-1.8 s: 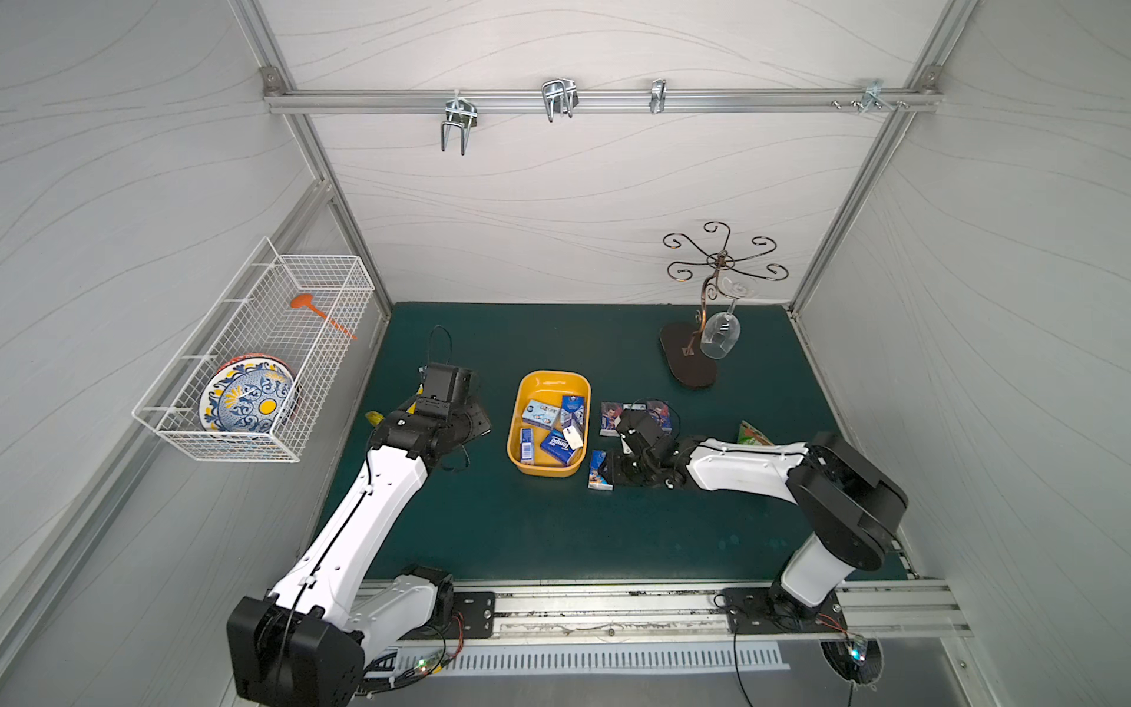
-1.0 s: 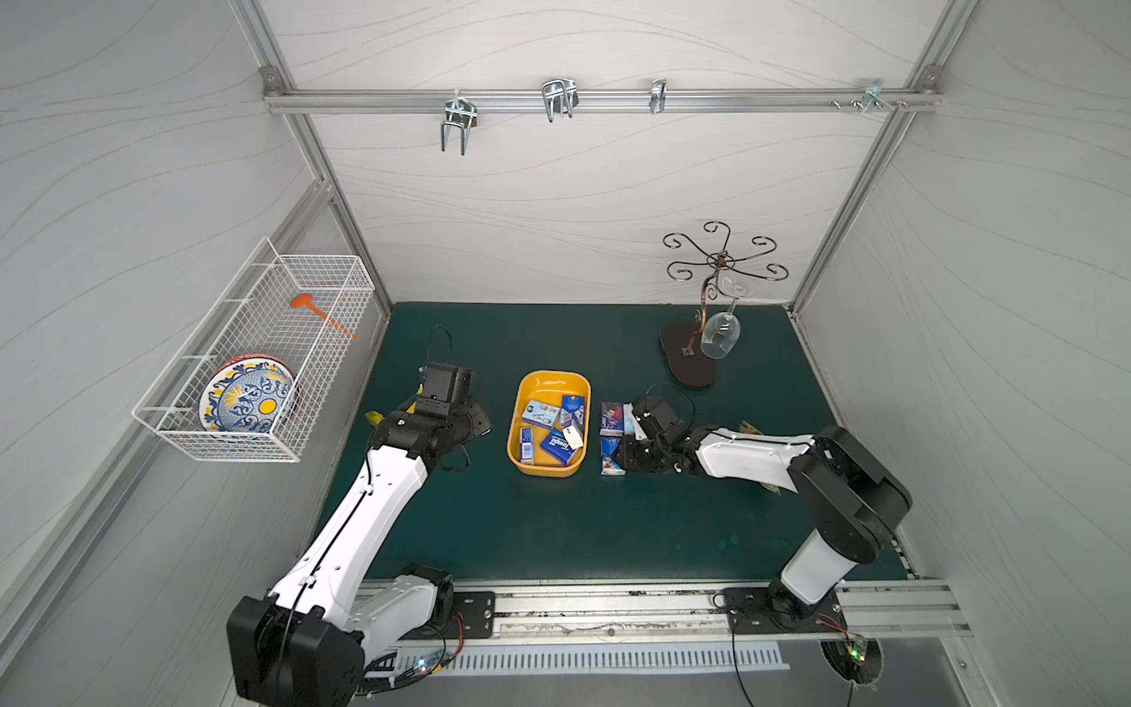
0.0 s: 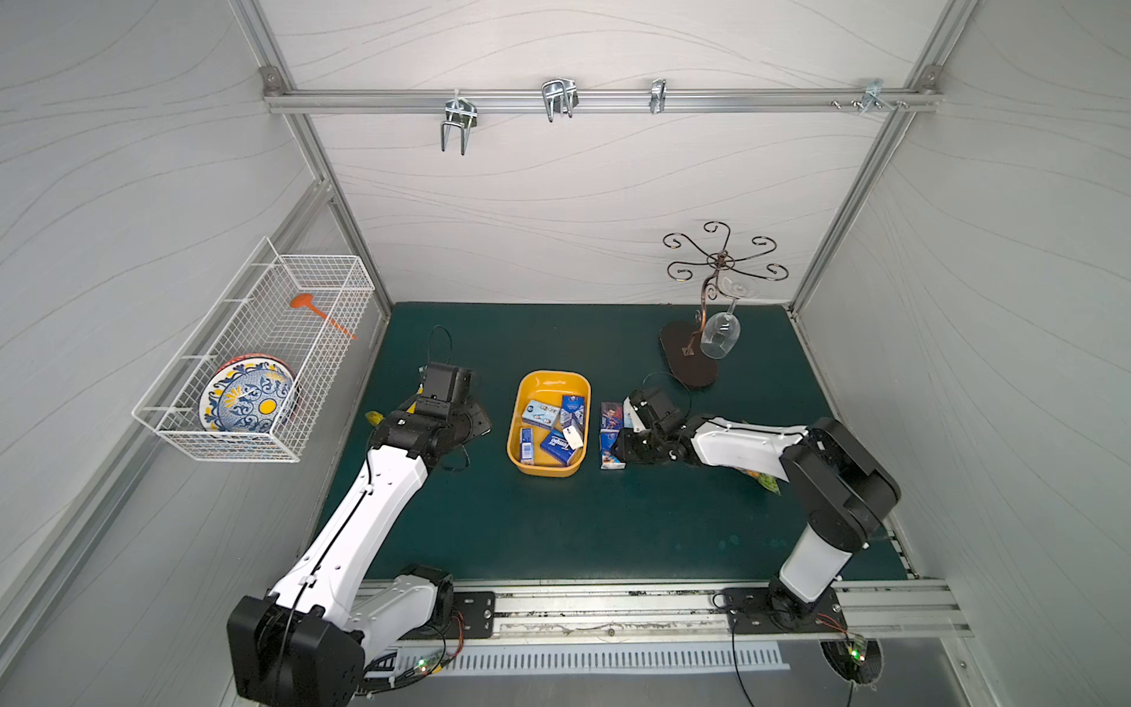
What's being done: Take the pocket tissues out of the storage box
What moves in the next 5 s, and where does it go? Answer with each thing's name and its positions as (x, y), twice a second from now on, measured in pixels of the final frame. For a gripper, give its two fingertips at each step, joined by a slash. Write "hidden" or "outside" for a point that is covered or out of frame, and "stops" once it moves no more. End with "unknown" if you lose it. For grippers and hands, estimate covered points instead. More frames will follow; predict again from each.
pale blue and white tissue pack: (571, 431) (571, 431) (571, 431) hidden hidden hidden hidden hidden hidden hidden (659, 477)
right gripper: (615, 454)/(615, 445) (615, 452)/(615, 444) (601, 440)/(599, 424) (564, 458)/(553, 438) (567, 452)/(558, 435) (581, 451)/(573, 433) (668, 484)/(662, 466) (666, 502)/(656, 484) (660, 511)/(650, 493) (661, 500)/(651, 481) (658, 491)/(648, 469)

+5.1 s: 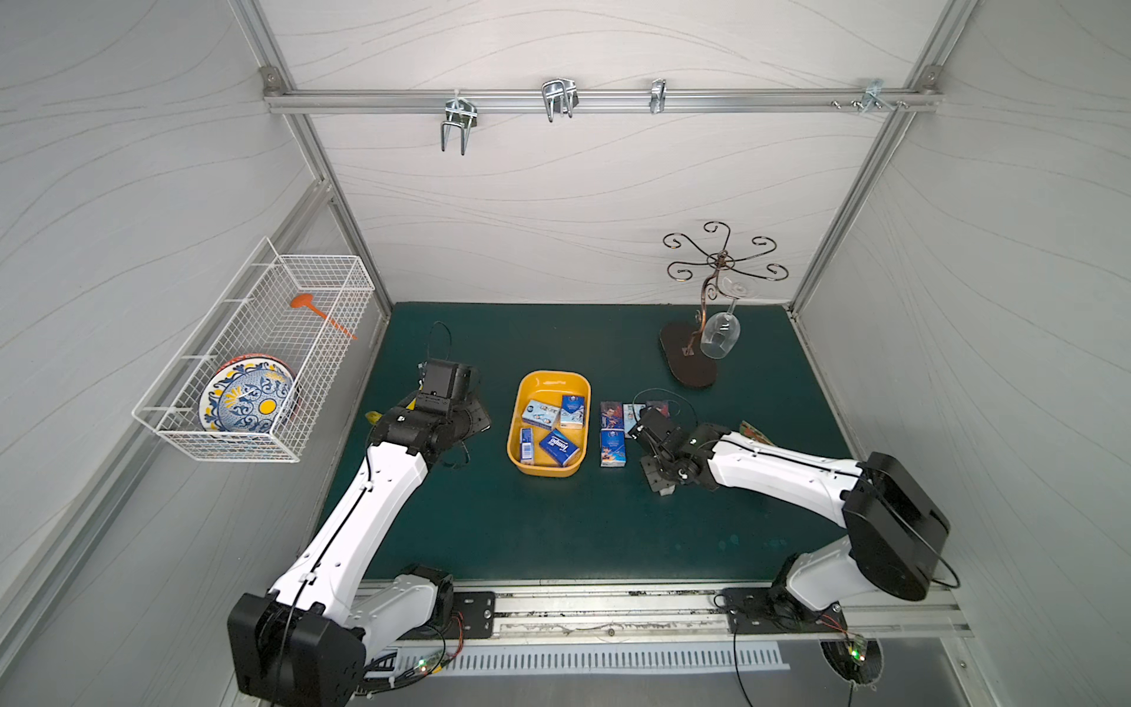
pale blue and white tissue pack: (659, 477) (657, 473) (656, 471) (659, 476) (660, 478) (653, 472) (641, 457) stops
right gripper: (657, 490)/(647, 467) (659, 481)/(653, 464) (662, 474)/(658, 462) (664, 476)/(661, 466) (665, 477)/(661, 468) (656, 474)/(653, 465) (644, 460)/(642, 452) (641, 456)/(637, 447) (642, 452)/(639, 443) (639, 446)/(637, 437) (642, 460)/(639, 451)

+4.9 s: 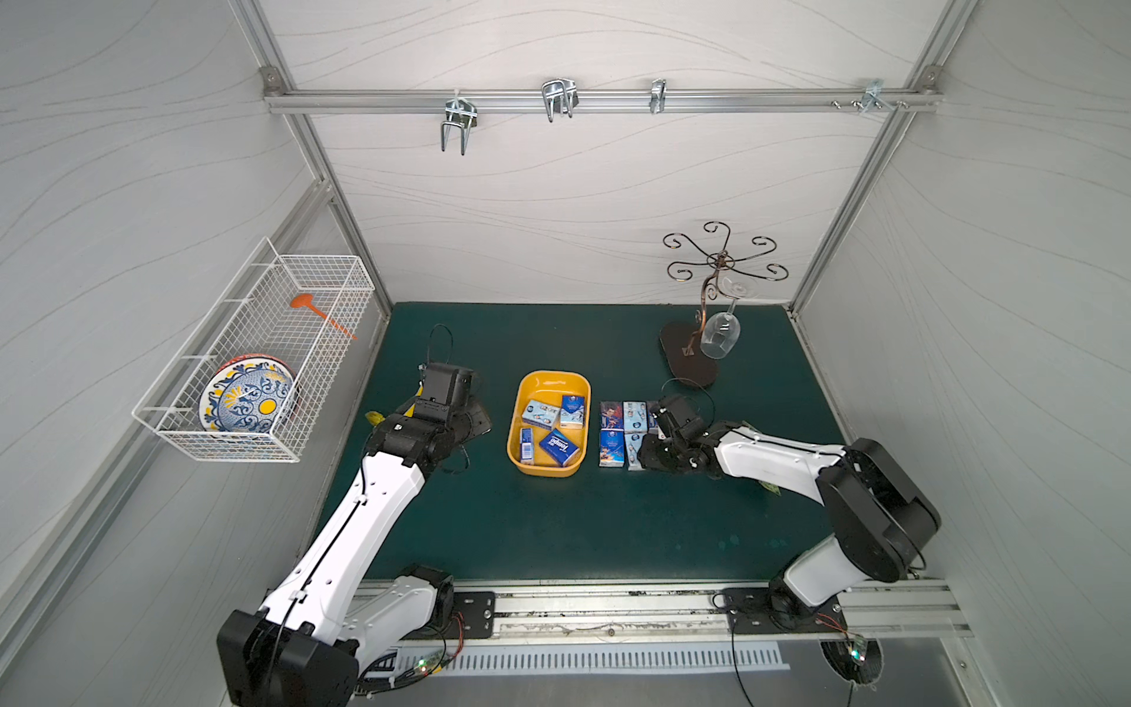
white tissue pack with blue sides: (527, 445) (527, 445) (527, 445) (527, 445) (527, 445) (527, 445) (527, 445) (527, 445) (533, 439) (627, 436) (687, 463)
right gripper: (643, 461)/(640, 452) (638, 456)/(636, 447) (617, 443)/(613, 431) (555, 445)/(550, 430) (532, 451)/(525, 437) (530, 452)/(520, 444) (530, 452)/(520, 444) (533, 452)/(523, 442) (539, 446)/(531, 434) (632, 445)/(626, 431) (689, 471)/(682, 460)

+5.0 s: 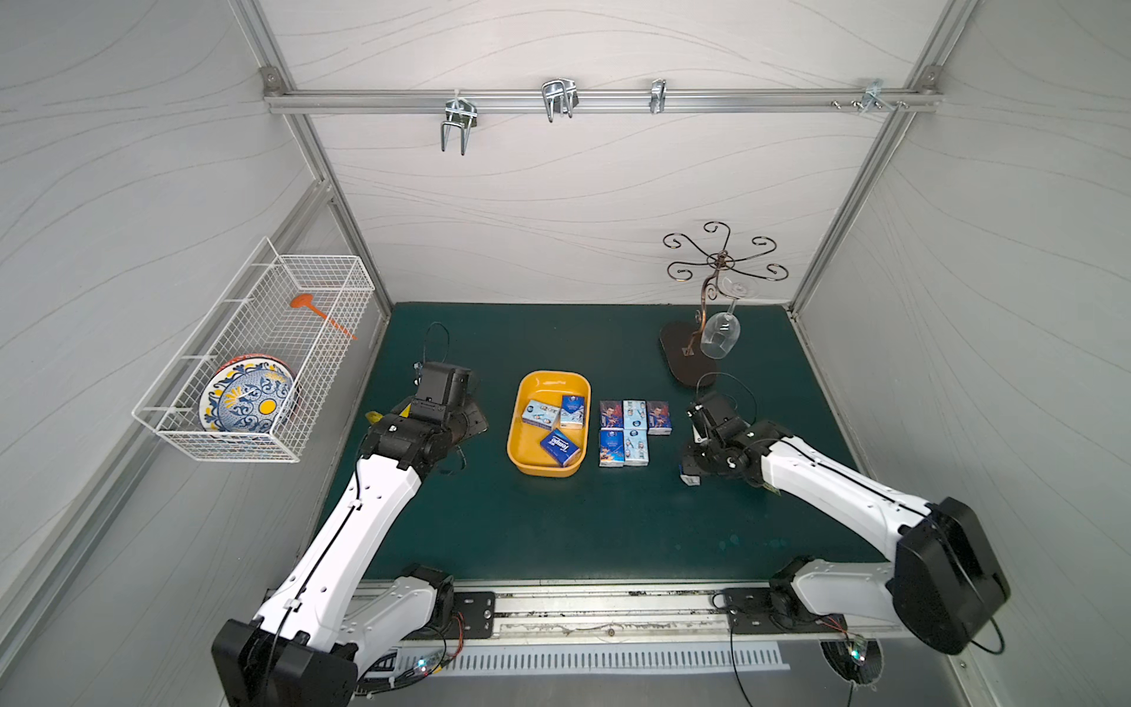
white tissue pack with blue sides: (689, 467) (682, 472) (680, 470) (678, 470) (671, 464) (664, 456) stops
right gripper: (691, 474)/(684, 463) (684, 476)/(672, 467) (683, 462)/(675, 452) (676, 474)/(673, 465) (671, 469)/(667, 460) (664, 460)/(661, 452) (660, 455)/(656, 446) (661, 447)/(657, 438) (632, 427)/(626, 414) (577, 438)/(563, 424) (547, 436)/(528, 424)

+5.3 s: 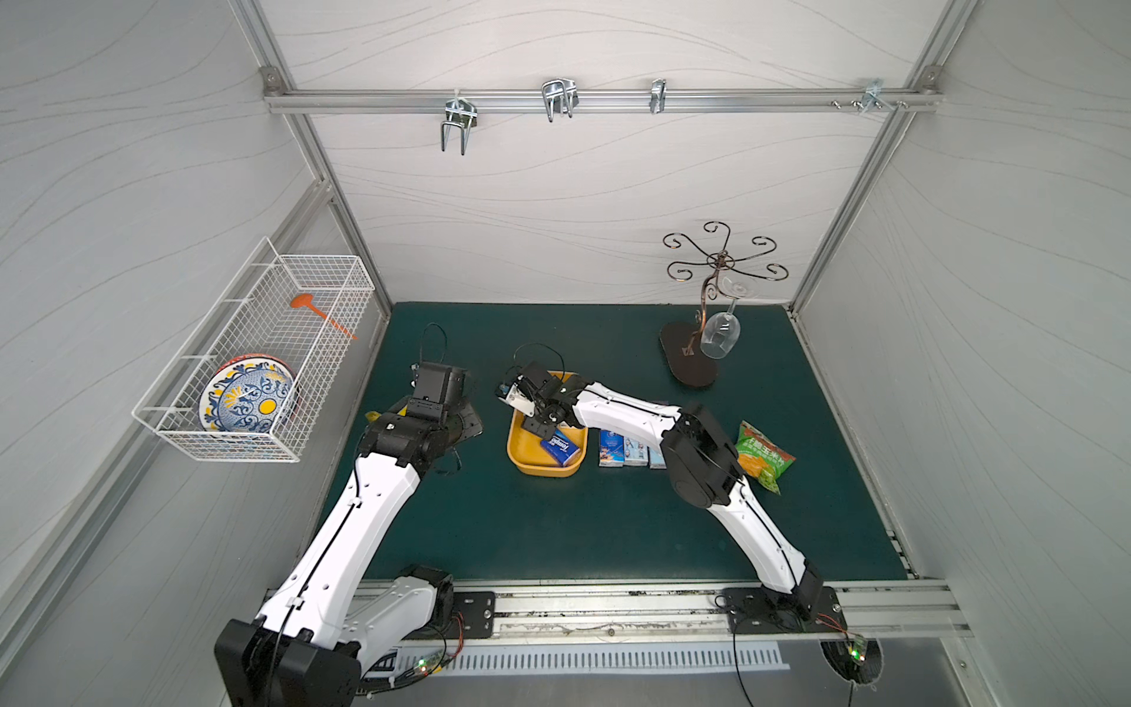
right gripper: (546, 435)/(528, 424) (546, 432)/(530, 420) (582, 445)/(565, 429) (623, 461)/(606, 441) (646, 505)/(628, 481) (633, 518)/(618, 494) (639, 514)/(627, 492) (643, 510)/(635, 495) (638, 508)/(632, 498) (633, 506)/(628, 497) (625, 503)/(622, 494)

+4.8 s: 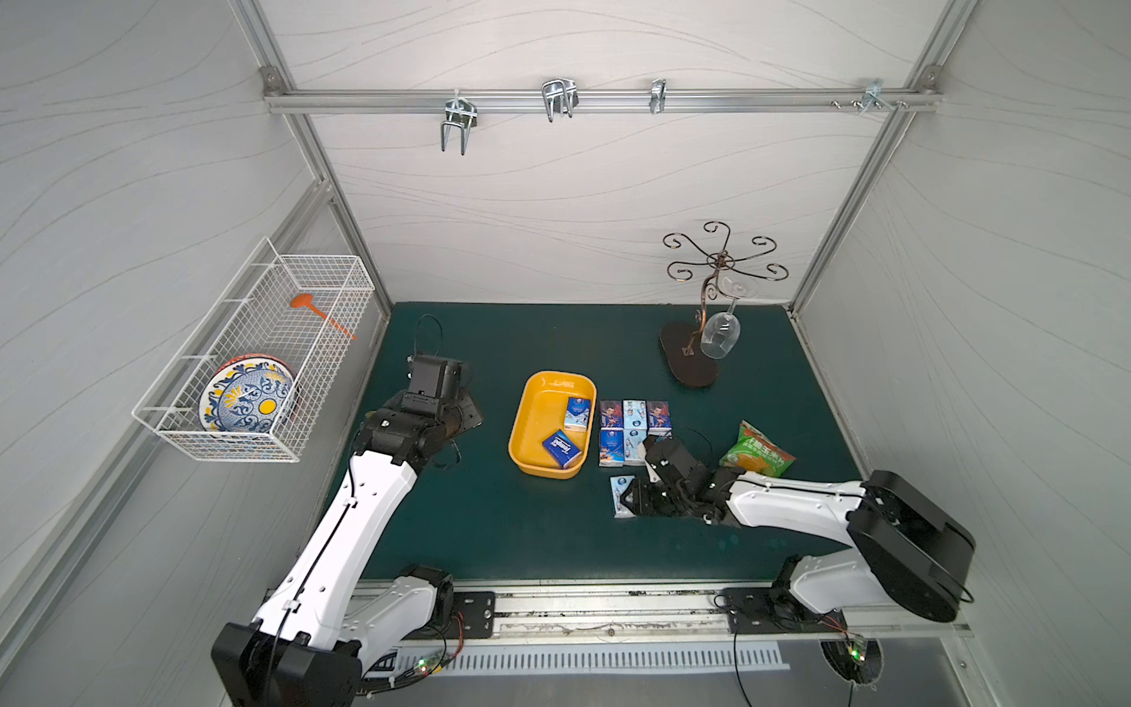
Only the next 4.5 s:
right gripper: (627, 506)/(624, 497) (622, 498)/(617, 489) (616, 491)/(611, 482) (605, 475)/(600, 463) (591, 451)/(584, 433) (574, 430)/(566, 407) (554, 431)/(543, 410) stops

